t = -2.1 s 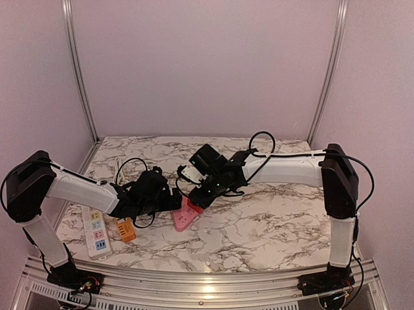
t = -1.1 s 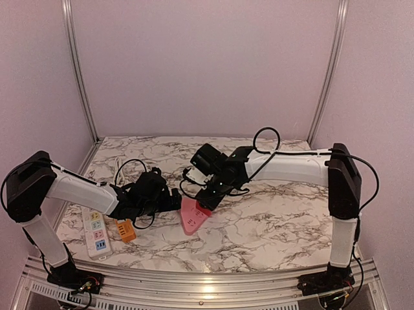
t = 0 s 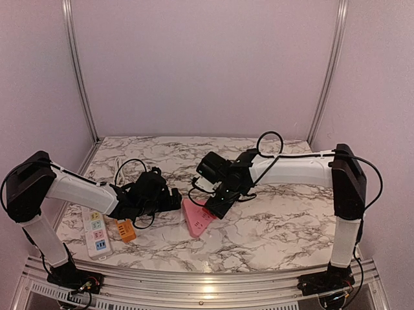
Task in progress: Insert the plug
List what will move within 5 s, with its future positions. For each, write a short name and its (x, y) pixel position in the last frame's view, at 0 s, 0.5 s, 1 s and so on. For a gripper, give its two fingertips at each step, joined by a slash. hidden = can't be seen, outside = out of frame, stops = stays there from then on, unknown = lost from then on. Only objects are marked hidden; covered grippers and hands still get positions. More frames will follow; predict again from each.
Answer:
robot's right gripper: (213, 213)/(223, 199) (219, 207)/(233, 190) (229, 182)/(247, 168) (220, 194)/(238, 179) (215, 195)/(232, 181) (211, 196)/(228, 181) (238, 160)/(260, 153) (275, 144)/(298, 148) (280, 143)/(300, 150) (277, 150)/(296, 157) (280, 152)/(294, 157)

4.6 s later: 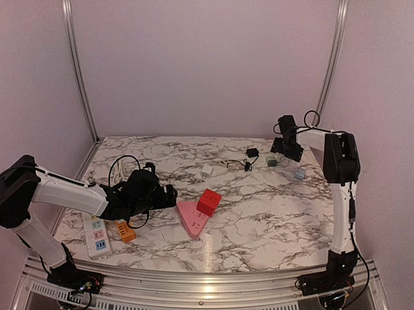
white cube adapter: (284, 156) (284, 156) (285, 157) hidden hidden hidden hidden hidden hidden hidden (254, 199)
robot's right gripper: (278, 151)/(295, 158) (281, 152)/(293, 156) (283, 152)/(292, 156) (283, 144)/(294, 149) (268, 171)/(280, 173) (262, 194)/(275, 196) (262, 199)/(275, 201) (259, 199)/(275, 202) (250, 203)/(268, 205) (234, 203)/(253, 203) (250, 181)/(270, 181)

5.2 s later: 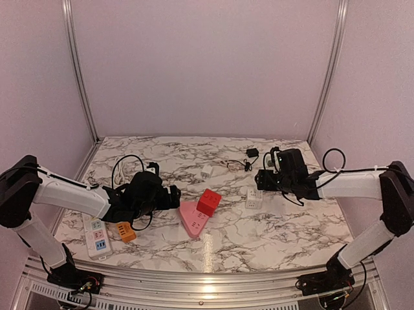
robot's right gripper: (255, 178)/(273, 179) (241, 186)/(256, 184) (241, 190)/(255, 188) (244, 191)/(258, 188) (242, 192)/(256, 189) (246, 201)/(260, 198) (249, 210)/(266, 204) (251, 208)/(268, 203) (244, 208)/(260, 202) (244, 209)/(258, 203) (242, 208)/(252, 202)

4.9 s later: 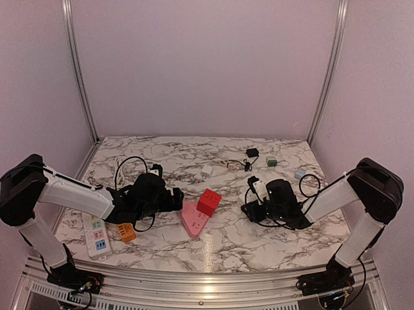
white cube adapter: (248, 201) (247, 192) (247, 172) (245, 188) (240, 201) (234, 212) (227, 223) (227, 228) (230, 221) (228, 219) (224, 218)
robot's left gripper: (160, 197)/(183, 195) (161, 196)/(185, 196) (190, 186)/(208, 210) (206, 190)/(212, 224) (214, 191)/(215, 226) (222, 199)/(218, 236) (225, 211)/(220, 242) (227, 218)/(223, 239) (228, 212)/(226, 234) (223, 209)/(224, 231) (219, 207)/(220, 229)
robot's right gripper: (242, 208)/(253, 202) (239, 198)/(249, 192) (244, 180)/(250, 173) (246, 198)/(249, 191) (239, 215)/(240, 207) (228, 232)/(229, 224) (228, 232)/(227, 224) (229, 236)/(227, 229) (227, 229)/(226, 220) (226, 220)/(225, 213) (224, 215)/(224, 208)

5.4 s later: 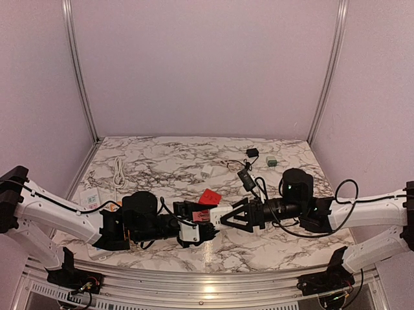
white cube adapter: (221, 218) (220, 218) (218, 209) (217, 203) (208, 213) (205, 212) (203, 214) hidden hidden hidden hidden
robot's left gripper: (217, 208)/(219, 229) (216, 208)/(218, 229) (201, 190)/(211, 226) (159, 160)/(181, 177) (148, 172)/(166, 170) (157, 180)/(174, 177) (163, 186)/(180, 184) (165, 188)/(181, 185) (168, 188)/(184, 185) stops
robot's right gripper: (221, 221)/(223, 214) (221, 221)/(222, 217) (218, 212)/(221, 207) (220, 206)/(228, 199) (209, 216)/(217, 206) (205, 217)/(212, 205) (201, 218)/(208, 206) (199, 223)/(206, 210) stops

